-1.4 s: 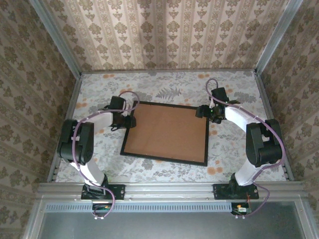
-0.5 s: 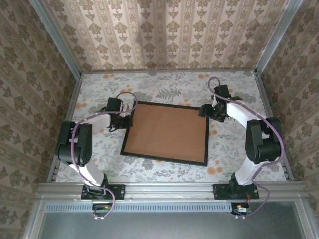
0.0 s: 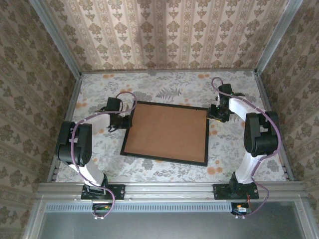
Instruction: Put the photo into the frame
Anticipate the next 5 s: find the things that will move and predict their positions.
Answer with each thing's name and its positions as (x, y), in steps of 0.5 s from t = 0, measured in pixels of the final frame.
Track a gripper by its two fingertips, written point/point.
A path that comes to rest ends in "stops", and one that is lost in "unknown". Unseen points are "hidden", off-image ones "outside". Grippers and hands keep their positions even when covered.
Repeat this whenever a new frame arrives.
robot's right gripper: (209, 118)/(216, 120) (208, 120)/(214, 121) (206, 120)/(212, 122) (204, 120)/(211, 121) (204, 120)/(211, 120) (200, 119)/(207, 119) (207, 133)/(215, 135) (207, 142)/(213, 143) (205, 143)/(211, 144) (203, 144)/(209, 144) (202, 143)/(209, 143)

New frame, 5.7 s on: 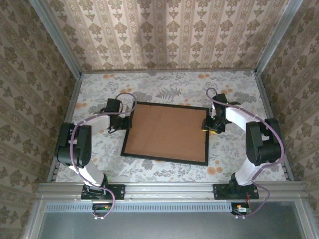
robot's left gripper: (128, 125)/(130, 125) (128, 126)/(130, 126) (128, 133)/(132, 132) (121, 130)/(129, 128) (124, 125)/(130, 123) (124, 130)/(130, 129) (125, 131)/(130, 130) (124, 142)/(129, 141) (125, 144)/(129, 143) (127, 144)/(132, 143) (128, 144)/(133, 143)

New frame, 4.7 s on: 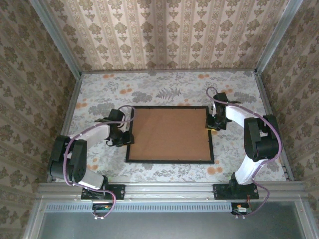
robot's left gripper: (128, 144)/(132, 143) (126, 143)/(132, 142) (123, 126)/(129, 124) (127, 123)/(132, 122) (127, 125)/(132, 124) (128, 125)/(134, 124) (130, 125)/(136, 124) (131, 125)/(138, 125) (130, 125)/(138, 125) (127, 116)/(136, 116) (137, 114)/(146, 115)
robot's right gripper: (208, 128)/(210, 129) (208, 128)/(210, 129) (208, 128)/(210, 129) (208, 128)/(210, 129) (208, 128)/(210, 129) (208, 128)/(210, 129) (208, 128)/(210, 129) (208, 128)/(210, 129) (208, 128)/(210, 129) (206, 128)/(211, 129) (204, 116)/(214, 119)

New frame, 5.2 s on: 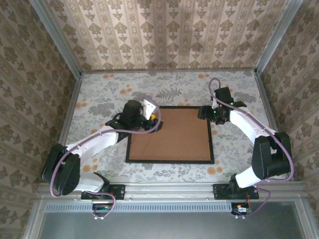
black picture frame with photo: (170, 133) (170, 133) (170, 133) (170, 133) (170, 133) (171, 132) (170, 129) (168, 127) (165, 124) (160, 126) (159, 126)
robot's left gripper: (155, 117)/(162, 122) (187, 149)/(186, 160) (192, 157)/(189, 167) (191, 160)/(189, 167) (190, 160)/(189, 166) (191, 160)/(191, 163) (189, 156)/(189, 158) (188, 152)/(188, 153) (188, 146)/(188, 155) (186, 141)/(186, 155) (179, 143)/(179, 155)
robot's right gripper: (201, 115)/(212, 118) (206, 116)/(219, 122) (205, 120)/(217, 126) (204, 120)/(217, 126) (204, 120)/(216, 126) (204, 127)/(217, 133) (201, 136)/(213, 142) (199, 135)/(208, 140) (201, 133)/(206, 136) (200, 133)/(202, 135) (199, 132)/(205, 136)

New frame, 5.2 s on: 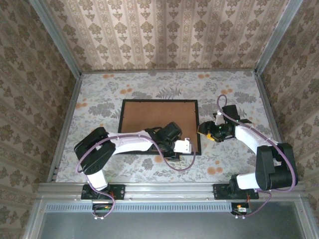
black picture frame with photo: (159, 126) (159, 126) (159, 126) (159, 125) (159, 124) (159, 123) (159, 121) (159, 120) (158, 119) (157, 118) (155, 115)
robot's left gripper: (180, 146)/(179, 157) (180, 149)/(179, 157) (180, 152)/(180, 154) (180, 152)/(180, 152) (181, 149)/(181, 149) (182, 146)/(182, 147) (182, 143)/(183, 148) (178, 136)/(180, 151) (178, 133)/(178, 145) (179, 134)/(179, 138) (178, 132)/(178, 134)
robot's right gripper: (198, 132)/(206, 136) (198, 133)/(206, 138) (197, 134)/(206, 139) (194, 139)/(204, 144) (192, 142)/(200, 147) (192, 141)/(198, 145) (195, 140)/(198, 142) (194, 140)/(197, 142) (193, 137)/(196, 140) (193, 137)/(196, 140) (198, 121)/(204, 129)

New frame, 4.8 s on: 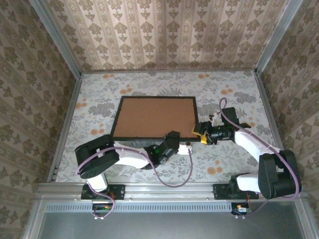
black picture frame with photo: (157, 118) (152, 111) (144, 93) (135, 90) (130, 100) (132, 108) (133, 110) (136, 112) (141, 112) (146, 111) (155, 111)
robot's left gripper: (179, 133)/(179, 136) (175, 119)/(175, 122) (166, 82)/(167, 85) (155, 74)/(157, 77) (148, 91)/(149, 95) (153, 96)/(154, 99) (154, 97)/(155, 101) (156, 97)/(156, 101) (153, 80)/(158, 96) (138, 66)/(151, 86) (127, 79)/(145, 88)
robot's right gripper: (192, 132)/(197, 138) (209, 98)/(217, 104) (211, 91)/(221, 96) (201, 92)/(212, 90) (180, 103)/(185, 89) (174, 106)/(174, 97) (174, 105)/(174, 102) (175, 109)/(175, 106) (177, 110)/(177, 108) (181, 110)/(182, 108) (187, 105)/(188, 105)

